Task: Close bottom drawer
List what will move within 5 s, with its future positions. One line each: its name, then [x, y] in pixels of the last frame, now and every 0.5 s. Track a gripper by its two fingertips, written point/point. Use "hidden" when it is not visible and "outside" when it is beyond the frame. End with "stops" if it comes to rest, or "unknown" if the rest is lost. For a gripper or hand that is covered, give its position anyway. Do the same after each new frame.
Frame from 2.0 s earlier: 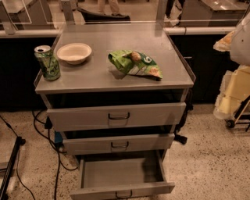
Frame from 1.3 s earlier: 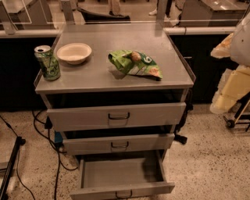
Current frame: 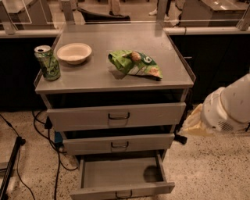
robot gripper with yellow fingers: [183, 126]/[182, 131] [176, 141]/[176, 146] [174, 151]/[174, 155] [170, 163]/[170, 167] [165, 171]/[165, 174] [161, 179]/[161, 182] [160, 183]/[160, 186] [159, 186]/[159, 188] [159, 190]/[159, 193] [158, 195]/[158, 197] [157, 196]/[157, 198]

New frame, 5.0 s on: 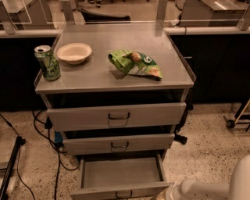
gray drawer with black handle: [122, 177] [122, 177] [122, 177] [122, 177] [122, 177] [122, 176] [121, 174] [121, 170] [121, 165] [120, 161] [120, 159]
robot gripper with yellow fingers: [157, 196]/[157, 198] [156, 197]/[156, 198] [155, 197]/[155, 198] [154, 195]/[154, 198] [152, 192]/[151, 195] [149, 189]/[148, 192] [147, 186]/[146, 189] [146, 179]/[145, 183] [145, 173]/[145, 176] [143, 167]/[142, 170] [142, 165]/[141, 168]

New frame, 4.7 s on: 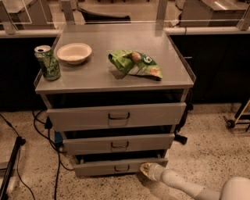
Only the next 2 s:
robot gripper with yellow fingers: [142, 165]/[141, 168] [142, 164]/[141, 167] [142, 163]/[141, 167] [143, 167]/[142, 170] [146, 179]/[145, 182]

